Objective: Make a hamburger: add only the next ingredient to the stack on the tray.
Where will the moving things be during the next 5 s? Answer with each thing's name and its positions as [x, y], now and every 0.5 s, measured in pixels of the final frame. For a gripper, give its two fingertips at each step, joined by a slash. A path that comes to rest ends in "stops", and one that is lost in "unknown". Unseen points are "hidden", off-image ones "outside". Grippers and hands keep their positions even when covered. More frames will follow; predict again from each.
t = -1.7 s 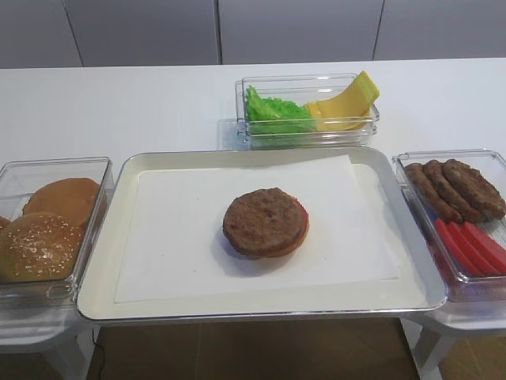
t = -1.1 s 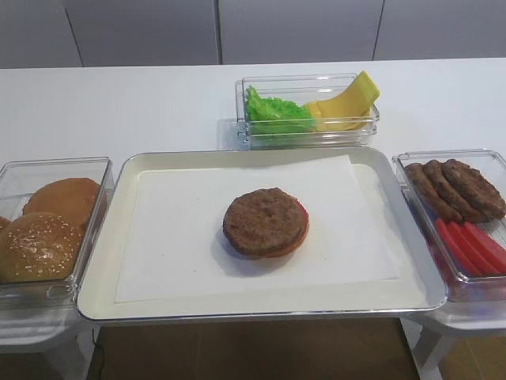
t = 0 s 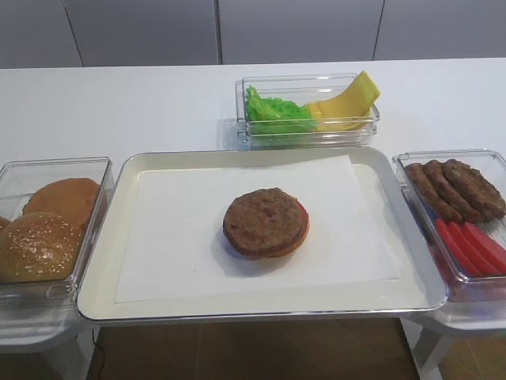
yellow cheese slice: [353, 100] [353, 100] [353, 100] [353, 100] [353, 100] [353, 100] [353, 100] [353, 99] [355, 96] [364, 77] [357, 58]
robot's right gripper: outside outside outside [434, 60]/[466, 62] [376, 73]/[402, 76] [361, 93]/[384, 96] [363, 96]/[379, 98] [369, 96]/[371, 96] [370, 94]/[370, 94] [375, 75]/[375, 75] [387, 24]/[388, 24]

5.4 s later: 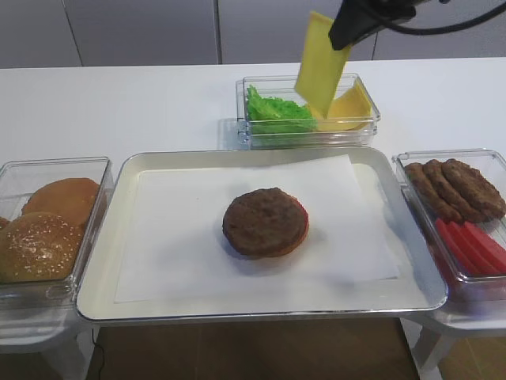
yellow cheese slice: [323, 63] [283, 132] [244, 201] [235, 212] [249, 216] [256, 215] [258, 216] [260, 216] [263, 215] stops
robot's right gripper: [332, 42]/[332, 42] [289, 130]/[289, 130] [243, 186]/[243, 186] [238, 199]/[238, 199] [265, 190]/[265, 190] [276, 197]/[277, 197] [282, 196]/[282, 196] [286, 198]/[286, 198] [290, 196]/[293, 193] [297, 192]/[330, 166] [388, 148]/[427, 132]

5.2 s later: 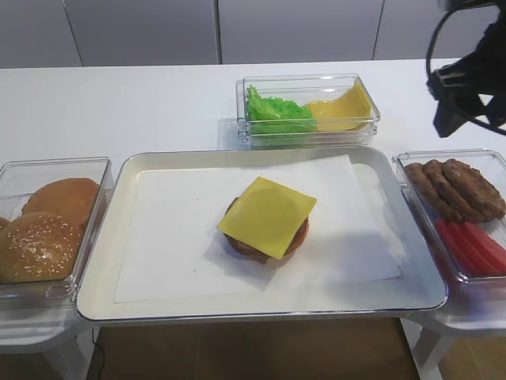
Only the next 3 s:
robot's right gripper: [438, 129]/[481, 120] [504, 161]/outside outside outside stops

